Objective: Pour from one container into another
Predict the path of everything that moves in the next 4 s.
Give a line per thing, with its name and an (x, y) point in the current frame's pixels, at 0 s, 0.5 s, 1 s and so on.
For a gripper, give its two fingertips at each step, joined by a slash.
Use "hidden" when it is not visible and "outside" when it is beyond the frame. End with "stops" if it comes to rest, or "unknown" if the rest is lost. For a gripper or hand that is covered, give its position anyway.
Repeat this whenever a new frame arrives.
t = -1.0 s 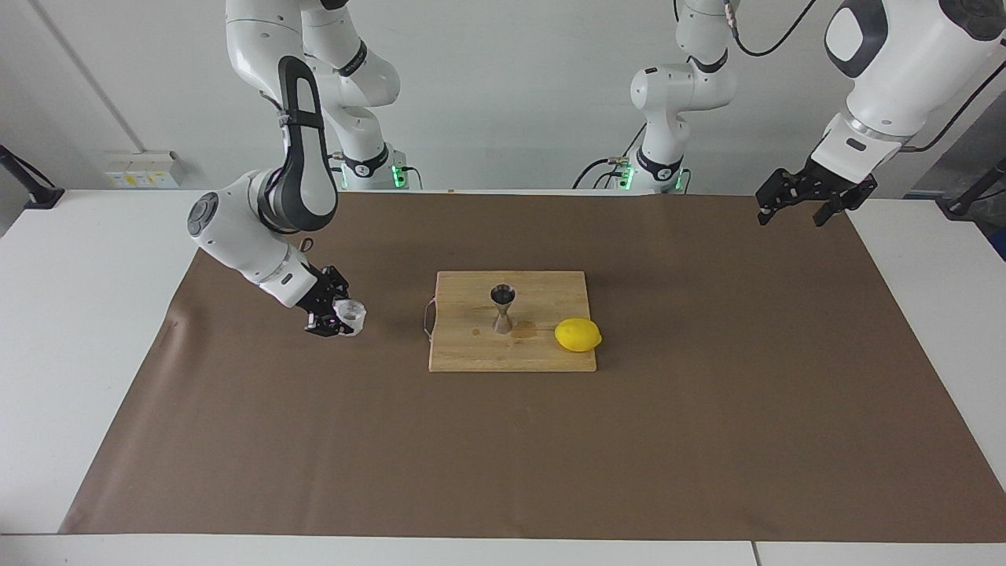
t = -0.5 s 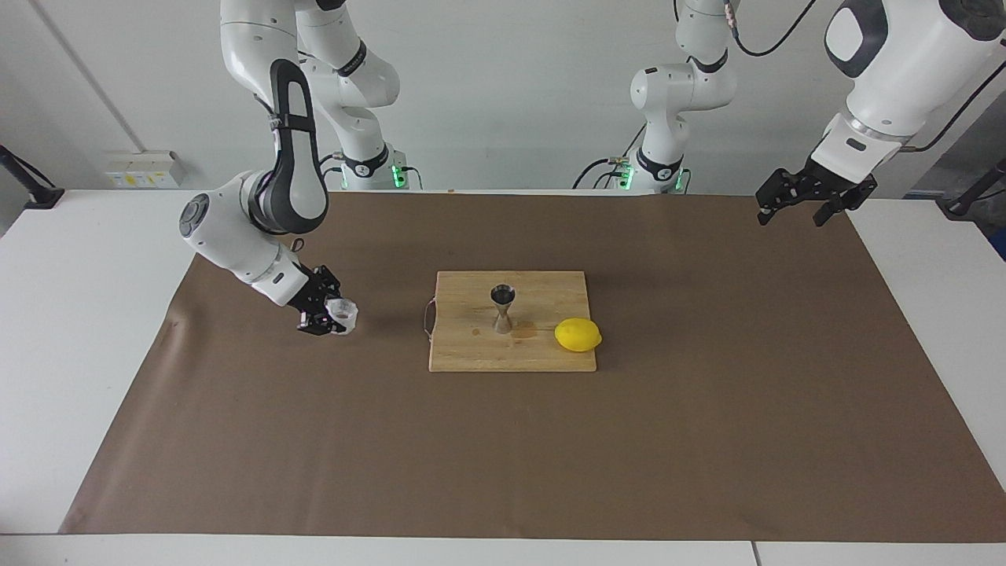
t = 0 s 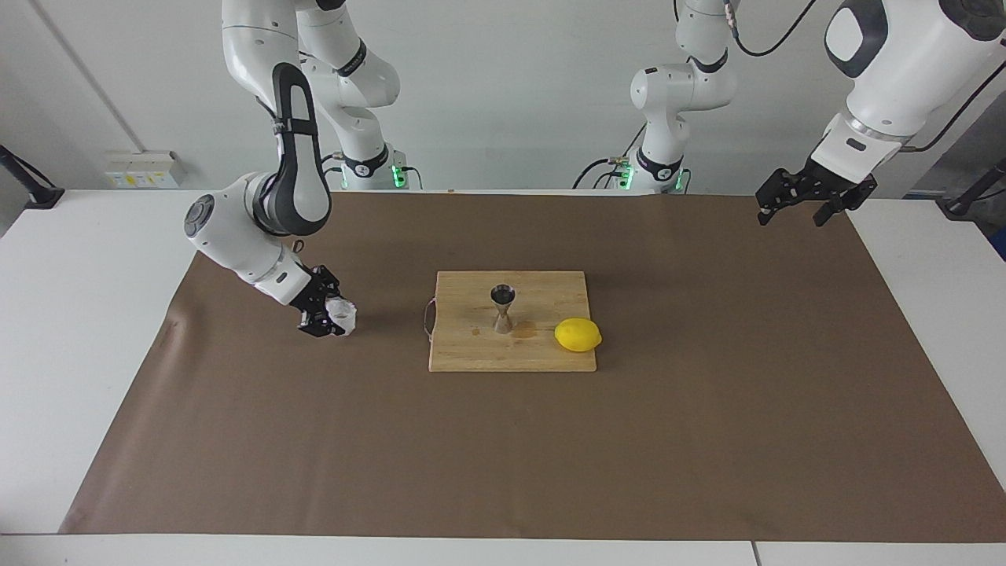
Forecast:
robot's right gripper: (343, 332)/(347, 308) (337, 333)/(344, 297) (316, 316)/(328, 278) (289, 308)/(323, 271) (260, 290)/(315, 269) (247, 231)/(304, 227) (250, 210)/(306, 210) (251, 209)/(307, 209) unknown

